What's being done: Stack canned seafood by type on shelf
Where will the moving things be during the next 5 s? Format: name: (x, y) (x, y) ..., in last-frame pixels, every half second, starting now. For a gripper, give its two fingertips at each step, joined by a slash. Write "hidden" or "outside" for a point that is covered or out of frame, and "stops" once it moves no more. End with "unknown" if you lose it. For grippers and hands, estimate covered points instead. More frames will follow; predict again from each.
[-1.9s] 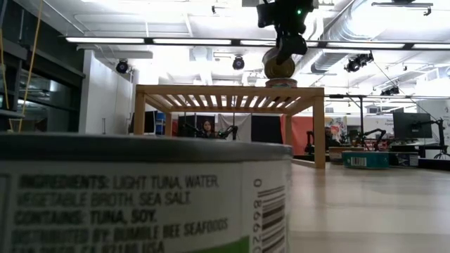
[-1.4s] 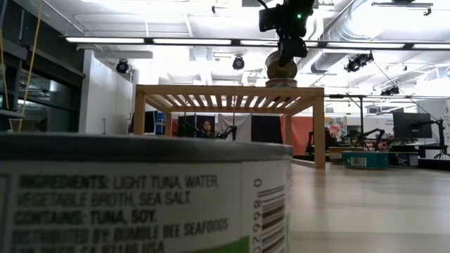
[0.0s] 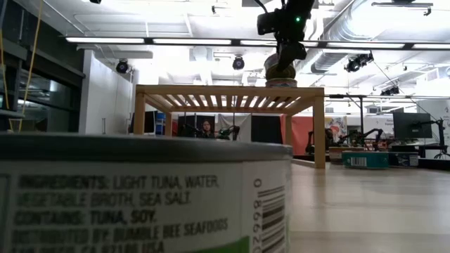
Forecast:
green and white tuna can: (123, 214) (123, 214) (123, 214) (123, 214) (123, 214) (123, 214) (123, 214) (123, 214) (123, 214) (188, 201) (240, 177)
robot's left gripper: outside outside outside outside outside outside outside (93, 10)/(93, 10) (82, 41)/(81, 41) (92, 140)/(92, 140) (219, 182)/(219, 182)
robot's right gripper: (279, 72)/(277, 63) (280, 75)/(278, 63) (278, 71)/(275, 61) (282, 72)/(280, 63) (288, 58)/(288, 53) outside/(322, 32) outside outside (405, 31)/(404, 33) outside outside

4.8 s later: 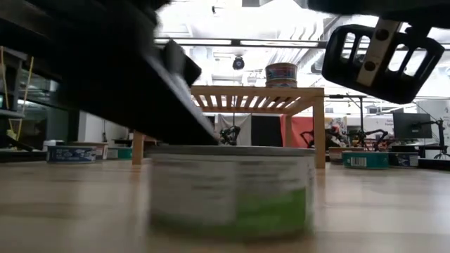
green and white tuna can: (231, 192) (232, 169) (207, 166) (206, 165) (203, 162) (218, 145) (282, 169) (292, 179) (276, 179) (260, 178) (251, 177)
robot's left gripper: (204, 176)/(204, 176) (218, 147)/(218, 147) (193, 120)/(193, 120) (184, 145)/(184, 145) (182, 155)/(182, 155) (188, 153)/(188, 153) (162, 123)/(162, 123) (188, 86)/(188, 86) (252, 115)/(252, 115) (232, 180)/(232, 180) (225, 149)/(225, 149)
robot's right gripper: outside (337, 58)/(337, 58) (271, 151)/(271, 151) (255, 160)/(255, 160) (239, 152)/(239, 152) (197, 93)/(197, 93) (234, 15)/(234, 17) (438, 98)/(430, 112) (383, 183)/(383, 183) (315, 151)/(315, 151) (277, 121)/(277, 121)

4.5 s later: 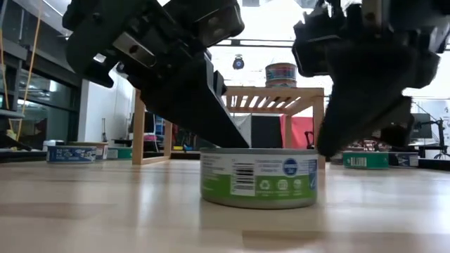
green and white tuna can: (259, 178) (250, 177) (241, 176) (237, 175) (240, 175) (239, 175) (228, 153) (219, 139) (216, 140) stops
robot's left gripper: (230, 182)/(230, 182) (223, 144)/(223, 144) (195, 140)/(195, 140) (192, 149)/(192, 149) (191, 138)/(191, 138) (195, 138)/(194, 138) (189, 162)/(189, 162) (187, 169)/(187, 169) (126, 125)/(126, 125) outside outside
robot's right gripper: (310, 147)/(310, 147) (278, 119)/(278, 119) (325, 157)/(325, 157) (323, 162)/(323, 162) (329, 163)/(329, 163) (300, 186)/(300, 186) (278, 135)/(278, 135) (257, 108)/(257, 108) (248, 17)/(248, 17) (201, 66)/(218, 79) (187, 92)/(225, 116)

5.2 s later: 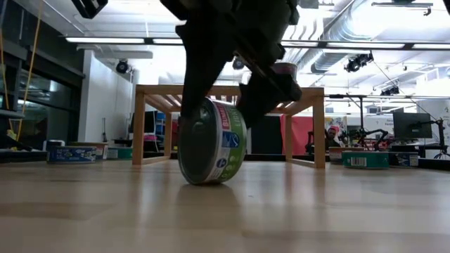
green and white tuna can: (212, 140) (184, 110) (238, 46) (255, 13) (234, 25) (238, 29) (242, 38) (236, 56) (233, 73) (237, 83) (240, 84)
robot's right gripper: (189, 117)/(231, 139) (188, 88)/(203, 99) (346, 56)/(353, 65) outside/(246, 7) (225, 24)/(230, 33) (242, 21)/(248, 28) (241, 26)/(246, 33) (232, 63)/(238, 70) (231, 64)/(241, 75) (239, 66)/(252, 78) (224, 37)/(234, 46)

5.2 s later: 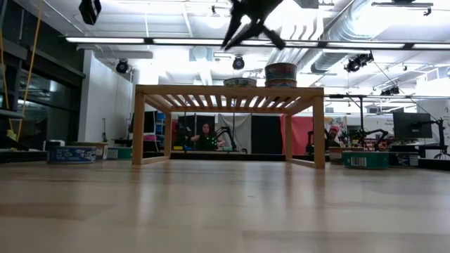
green and white tuna can: (240, 84) (241, 84) (243, 85) (244, 86) (246, 86) (246, 86) (246, 86) (246, 86) (247, 87) stops
robot's right gripper: (222, 51)/(223, 52) (224, 77)/(224, 77) (236, 83)/(236, 83) (231, 48)/(231, 48) (224, 62)/(224, 62) (223, 84)/(223, 84) (201, 73)/(201, 73) (220, 84)/(220, 84) (228, 88)/(228, 88) (220, 81)/(220, 81) (196, 42)/(196, 42)

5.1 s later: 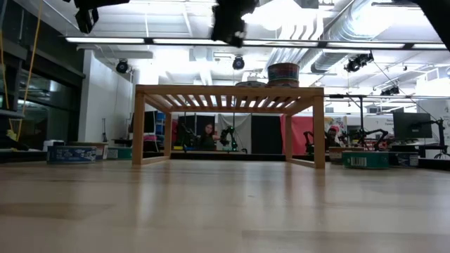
teal tuna can: (366, 160) (366, 160) (366, 160) (366, 160) (374, 162) (383, 164) (241, 166) (183, 165) (175, 165) (163, 155) (151, 141)
robot's left gripper: outside (135, 10)/(135, 10) (155, 9)/(155, 9) (161, 0)/(161, 0) outside outside (98, 4)/(98, 4) (126, 101)/(126, 101) (156, 150)/(156, 150) (154, 157)/(154, 157) (148, 164)/(148, 164)
robot's right gripper: (215, 41)/(215, 41) (349, 48)/(349, 48) (378, 97)/(378, 97) (370, 139)/(370, 139) (377, 155)/(377, 155) (391, 156)/(391, 156) (253, 162)/(253, 162) (216, 88)/(216, 88) (235, 166)/(235, 166) (202, 136)/(202, 136) (180, 105)/(180, 105)

